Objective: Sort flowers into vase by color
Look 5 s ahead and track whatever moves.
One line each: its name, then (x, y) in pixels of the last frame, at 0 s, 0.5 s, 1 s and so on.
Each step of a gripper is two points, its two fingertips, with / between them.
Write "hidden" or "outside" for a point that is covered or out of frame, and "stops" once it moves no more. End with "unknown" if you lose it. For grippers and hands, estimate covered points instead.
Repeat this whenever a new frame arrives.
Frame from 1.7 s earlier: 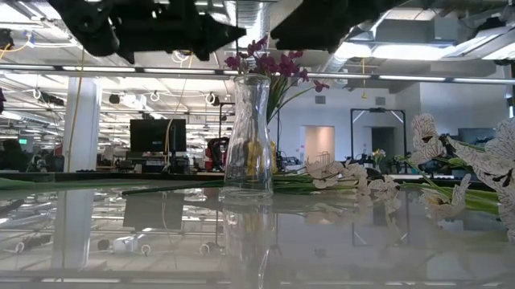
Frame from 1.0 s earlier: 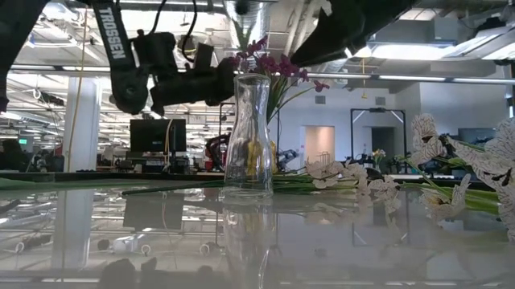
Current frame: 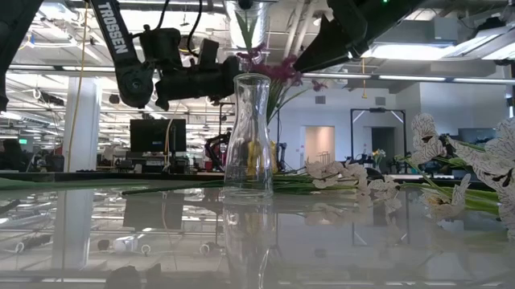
dark tulip: (248, 46) (250, 61) (256, 87) (257, 92) (258, 91) (259, 91) stops
dark tulip: (36, 185) (36, 185) (36, 185) (36, 185) (36, 185) (36, 185) (36, 185) (36, 185) (36, 185) (61, 164) (102, 131)
robot's left gripper: (257, 78)/(257, 78) (257, 93)/(257, 93) (265, 107)/(265, 107) (265, 114)/(265, 114) (264, 115)/(267, 114) (253, 91)/(256, 90) (220, 103)/(222, 102) (118, 137)/(119, 135) (46, 177)/(48, 177) (34, 189)/(34, 189) (132, 142)/(132, 142)
robot's right gripper: (296, 68)/(302, 70) (296, 69)/(302, 71) (296, 69)/(302, 71) (297, 70)/(302, 72) (297, 70)/(302, 72) (297, 71)/(302, 72) (297, 71)/(303, 72) (296, 71)/(301, 71) (294, 75)/(297, 75) (293, 75)/(297, 76) (276, 39)/(278, 41)

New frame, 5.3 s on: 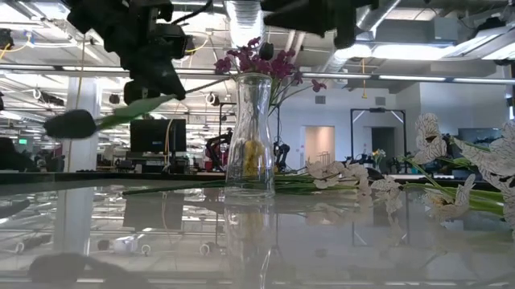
dark tulip: (127, 111) (143, 53) (137, 51) (193, 36) (237, 24) hidden (348, 40) (331, 45) (305, 52) (295, 60) (288, 65)
robot's left gripper: (183, 94)/(183, 94) (201, 52)/(201, 52) (199, 44)/(199, 44) (198, 44)/(198, 43) (205, 59)/(205, 45) (203, 66)/(202, 59) (206, 76)/(205, 70) (211, 61)/(210, 56) (195, 95)/(196, 90) (175, 96)/(175, 93) (165, 115)/(167, 112)
robot's right gripper: (265, 25)/(262, 10) (224, 55)/(218, 31) (217, 53)/(213, 38) (214, 44)/(214, 43) (238, 7)/(238, 6) outside (354, 21)/(354, 21) (315, 62)/(315, 62) (289, 66)/(289, 66) (287, 74)/(287, 74) (279, 79)/(279, 79)

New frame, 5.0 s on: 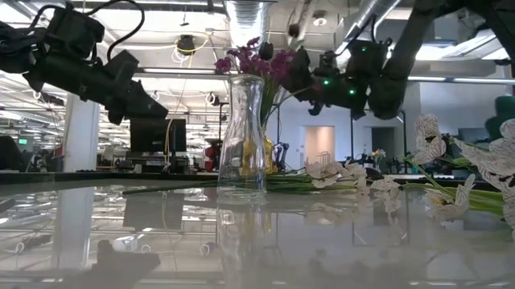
dark tulip: (288, 65) (286, 55) (286, 58) (284, 54) (282, 51) (279, 49) (274, 50) (269, 52) (267, 57) (265, 64) (268, 75)
robot's left gripper: (165, 115)/(167, 112) (155, 134)/(157, 132) (153, 137)/(155, 134) (149, 143)/(151, 140) stops
robot's right gripper: (279, 79)/(279, 79) (276, 69)/(276, 69) (276, 73)/(276, 73) (273, 79)/(273, 79) (271, 78)/(271, 78) (270, 75)/(271, 75) (266, 80)/(266, 80) (265, 82)/(265, 82) (264, 89)/(264, 89) (262, 95)/(263, 96) (261, 95)/(265, 96)

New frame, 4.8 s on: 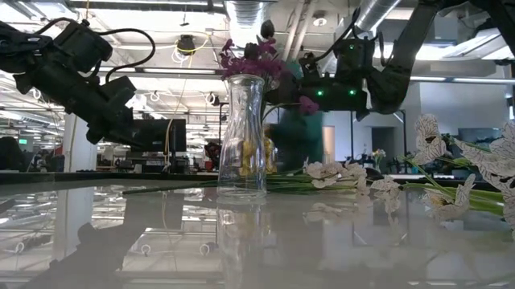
dark tulip: (265, 68) (273, 83) (285, 85) (286, 85) (284, 84) (284, 84) (282, 86) stops
robot's left gripper: (146, 145)/(149, 143) (146, 145)/(149, 143) (154, 133)/(156, 131) (153, 135)/(154, 133) (152, 135)/(154, 133) (152, 135)/(154, 133) (151, 137)/(153, 135) (151, 127)/(149, 123) (148, 85)/(138, 80) (172, 96)/(149, 90) (159, 111)/(134, 101)
robot's right gripper: (262, 95)/(264, 97) (269, 92)/(275, 94) (299, 86)/(303, 88) (318, 61)/(321, 60) (310, 47)/(310, 47) (309, 38)/(309, 38) (308, 29)/(308, 29) (324, 27)/(324, 27) (379, 40)/(376, 42) outside outside

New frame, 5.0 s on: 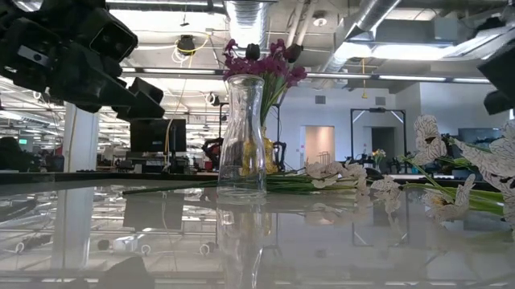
white flower bunch: (473, 177) (458, 125) (447, 84) (255, 6) (251, 10) (256, 15) (259, 16) (253, 24) (245, 33) (240, 39) (240, 39)
robot's left gripper: (159, 111)/(134, 101) (149, 100)/(120, 89) (155, 81)/(127, 66) (171, 12)/outside (219, 8)/outside (218, 48)/(214, 36) (214, 65)/(211, 57) (214, 65)/(211, 56) (206, 78)/(203, 71) (183, 117)/(178, 113) (200, 168)/(201, 167)
robot's right gripper: outside outside outside outside outside (255, 17)/(255, 17) (257, 23)/(257, 26) (262, 31)/(262, 42) (306, 39)/(302, 56) (368, 18)/(356, 42) outside/(399, 17)

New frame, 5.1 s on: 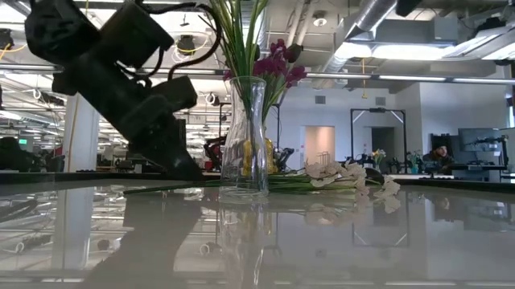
white flower bunch: (294, 183) (294, 183) (254, 158) (217, 99) (189, 4) hidden hidden hidden hidden hidden hidden
robot's left gripper: (199, 179)/(200, 178) (197, 200)/(197, 201) (181, 154)/(181, 154) (149, 96)/(149, 96) (122, 7)/(121, 6) outside outside outside outside outside outside
robot's right gripper: outside/(405, 15) outside/(409, 22) outside/(410, 23) outside/(412, 24) outside/(412, 24) outside/(369, 7) outside outside outside outside outside

